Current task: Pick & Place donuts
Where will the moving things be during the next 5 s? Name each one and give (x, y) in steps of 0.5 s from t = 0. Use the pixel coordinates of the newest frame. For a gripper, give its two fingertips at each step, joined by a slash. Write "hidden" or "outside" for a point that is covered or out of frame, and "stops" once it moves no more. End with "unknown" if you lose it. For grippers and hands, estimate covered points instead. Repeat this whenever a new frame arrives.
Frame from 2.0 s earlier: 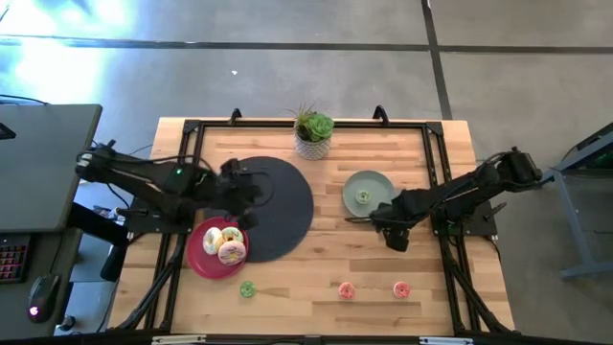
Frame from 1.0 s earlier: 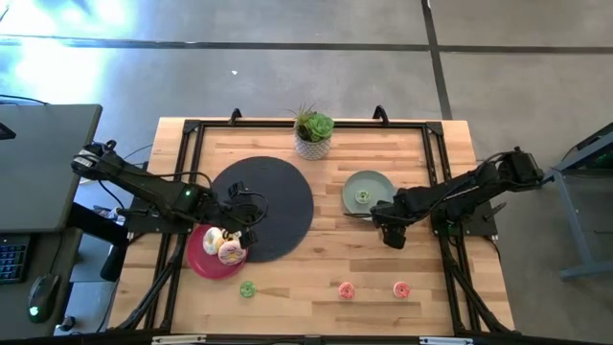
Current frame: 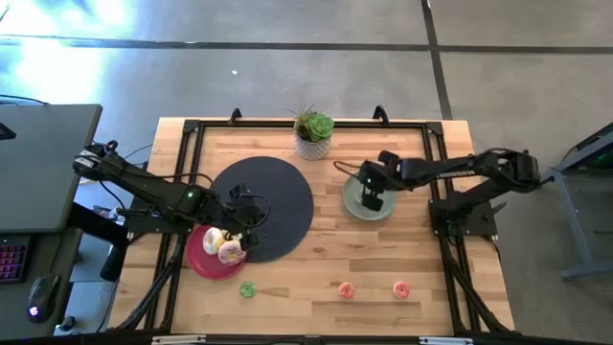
robot's right gripper: (368, 182)/(369, 181) (370, 185)/(370, 184) (371, 186)/(373, 180) (375, 202)/(377, 192) (399, 270)/(399, 259) (404, 289)/(405, 278) (402, 288)/(402, 279) (396, 279)/(396, 278) (372, 229)/(372, 229) (390, 191)/(390, 191) (381, 187)/(382, 186)

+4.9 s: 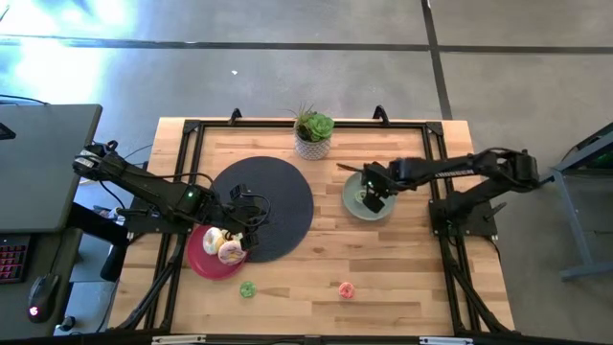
robot's right gripper: (380, 187)/(380, 187) (378, 193)/(382, 186) (345, 238)/(347, 229) (340, 303)/(337, 292) (351, 288)/(349, 277) (347, 289)/(346, 278) (344, 294)/(343, 285) (342, 293)/(342, 292) (372, 225)/(373, 224) (385, 202)/(386, 201) (379, 199)/(383, 194)

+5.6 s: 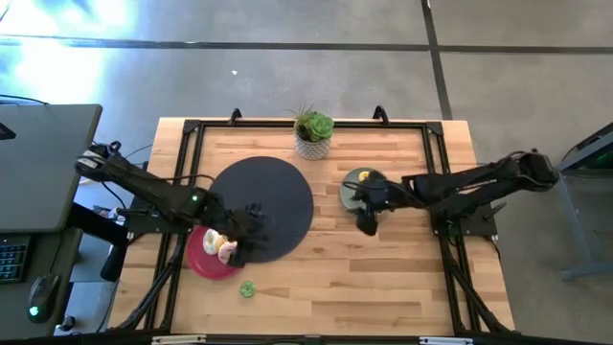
small green donut: (247, 288) hidden hidden hidden (325, 212) (338, 201) (347, 195) stops
robot's left gripper: (268, 242)/(266, 250) (260, 267)/(256, 275) (253, 279)/(247, 289) (258, 284)/(256, 288) (316, 235)/(316, 236) (343, 197)/(343, 197) (347, 191)/(347, 193) (344, 185)/(346, 193) (299, 167)/(300, 178) (248, 180)/(247, 191) (232, 189)/(230, 200)
robot's right gripper: (349, 210)/(352, 200) (343, 222)/(344, 210) (343, 218)/(345, 207) (343, 219)/(345, 208) (347, 219)/(349, 209) (379, 226)/(380, 218) (377, 226)/(379, 217) (375, 225)/(376, 216) (377, 205)/(379, 196) (388, 203)/(387, 193) (394, 211)/(392, 201)

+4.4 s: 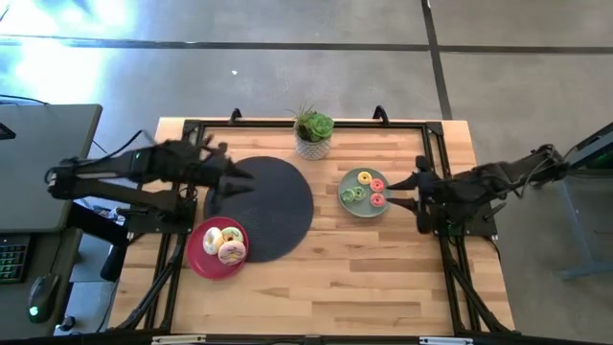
robot's left gripper: (254, 176)/(253, 187) (234, 188)/(231, 199) (237, 192)/(235, 204) (242, 197)/(240, 208) stops
robot's right gripper: (387, 199)/(388, 189) (394, 210)/(393, 200) stops

